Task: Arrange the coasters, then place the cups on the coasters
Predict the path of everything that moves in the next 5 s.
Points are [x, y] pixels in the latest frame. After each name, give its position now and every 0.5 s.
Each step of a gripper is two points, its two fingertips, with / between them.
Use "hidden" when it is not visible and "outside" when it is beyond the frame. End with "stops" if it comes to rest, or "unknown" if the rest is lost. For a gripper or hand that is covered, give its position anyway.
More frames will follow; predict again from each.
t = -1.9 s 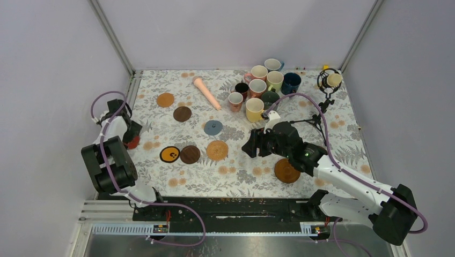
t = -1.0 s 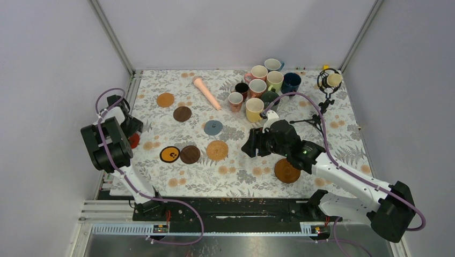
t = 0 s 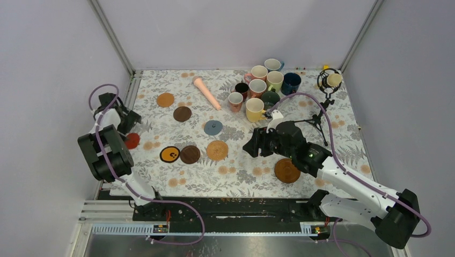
red coaster: [132, 141] [132, 141] [132, 140] [132, 139] [136, 136] [146, 133] [155, 131] stops
robot's left gripper: [129, 138]/[139, 123] [118, 145]/[130, 129] [122, 148]/[134, 132] [125, 147]/[135, 132] [129, 144]/[139, 131] [144, 138]/[154, 126] [155, 140]/[164, 127] [150, 133]/[160, 120] [143, 131]/[152, 118] [149, 133]/[158, 122] [158, 131]/[167, 120]
robot's right gripper: [243, 147]/[254, 144] [247, 150]/[258, 146] [248, 150]/[259, 147] [248, 150]/[259, 146] [247, 150]/[258, 146] [248, 150]/[259, 146] [248, 149]/[259, 145] [249, 149]/[260, 145] [251, 148]/[263, 145] stops

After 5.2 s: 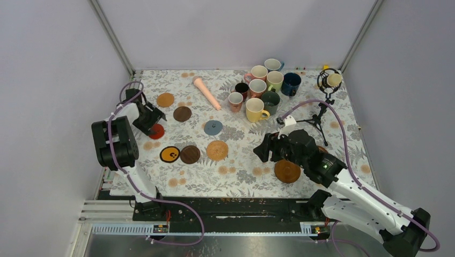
red coaster: [156, 131] [156, 131] [159, 130] [164, 128] [168, 128] [168, 128] [171, 128] [174, 128] [177, 128] [182, 132] [189, 133]
robot's left gripper: [156, 132]/[165, 120] [142, 132]/[151, 121] [148, 133]/[156, 124] [158, 132]/[165, 123] [165, 135]/[173, 127] [158, 128]/[166, 119] [161, 126]/[168, 117] [167, 130]/[174, 121] [167, 124]/[174, 115] [172, 128]/[180, 119] [179, 130]/[187, 121]
robot's right gripper: [254, 149]/[266, 146] [256, 148]/[268, 145] [257, 149]/[269, 145] [259, 148]/[271, 144] [259, 148]/[271, 144] [259, 148]/[272, 144] [260, 148]/[273, 144] stops

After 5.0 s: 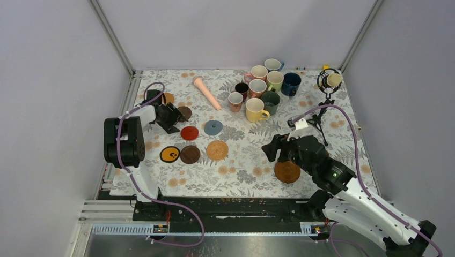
dark brown wooden coaster: [182, 114] [182, 114] [182, 114] [182, 114] [180, 115] [176, 118] [173, 122] [168, 130] [165, 135] [165, 135] hidden
robot's left gripper: [180, 130]/[187, 121] [177, 122]/[185, 113] [180, 114]/[187, 107] [169, 123]/[177, 116] [179, 109]/[185, 103] [174, 117]/[180, 111] [166, 124]/[173, 118] [163, 134]/[171, 128] [160, 140]/[171, 130] [171, 155]/[185, 146] [182, 158]/[196, 149]

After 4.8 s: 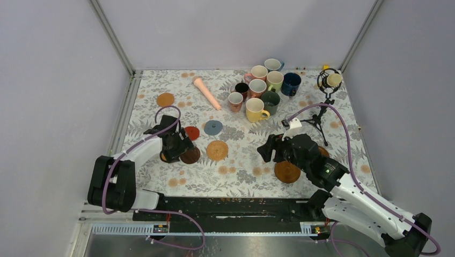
small orange-tan coaster: [165, 100] [165, 100] [165, 100] [165, 100] [165, 100] [164, 102] [162, 108] [161, 113] stops
robot's left gripper: [179, 159]/[193, 150] [185, 156]/[198, 146] [167, 136]/[180, 126] [157, 111]/[164, 101] [163, 94]/[168, 84] [164, 103]/[169, 93] [157, 111]/[164, 102] [157, 116]/[164, 107] [159, 117]/[166, 107] [156, 106]/[164, 96] [148, 118]/[156, 108]

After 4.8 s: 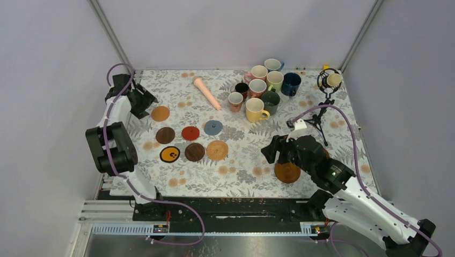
small orange-tan coaster: [161, 113] [161, 113] [161, 113] [162, 113] [164, 113] [164, 113] [164, 113] [164, 113] [163, 114] [155, 121] [150, 124]
robot's left gripper: [149, 113]/[157, 102] [147, 113]/[155, 103] [150, 115]/[157, 105] [153, 115]/[160, 104] [154, 115]/[161, 104] [154, 115]/[161, 105] [155, 108]/[162, 98] [158, 113]/[164, 102] [158, 115]/[165, 105] [147, 124]/[155, 114] [151, 122]/[158, 112]

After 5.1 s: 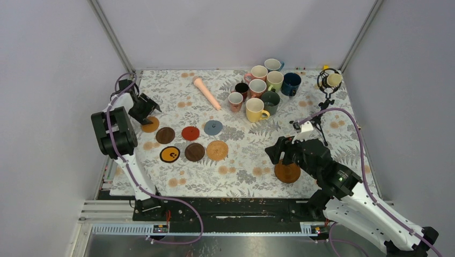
small orange-tan coaster: [149, 124] [155, 122] [163, 117] stops
large brown wooden saucer coaster: [287, 170] [287, 170] [287, 170] [287, 170] [286, 171] [285, 171] [261, 175] [243, 181] [237, 183] stops
robot's left gripper: [152, 122]/[160, 111] [161, 117]/[169, 106] [171, 110]/[178, 100] [164, 104]/[177, 91] [182, 123]/[201, 118] [166, 133]/[186, 127] [163, 134]/[184, 129] [138, 137]/[159, 125] [131, 139]/[152, 126] [141, 135]/[162, 124] [142, 134]/[163, 124]
robot's right gripper: [266, 149]/[279, 145] [265, 149]/[278, 146] [265, 149]/[278, 146] [272, 153]/[287, 155] [275, 163]/[289, 165] [272, 169]/[277, 169] [251, 175]/[253, 175] [215, 193]/[216, 192] [203, 188]/[211, 182] [245, 187]/[258, 181] [238, 186]/[247, 181]

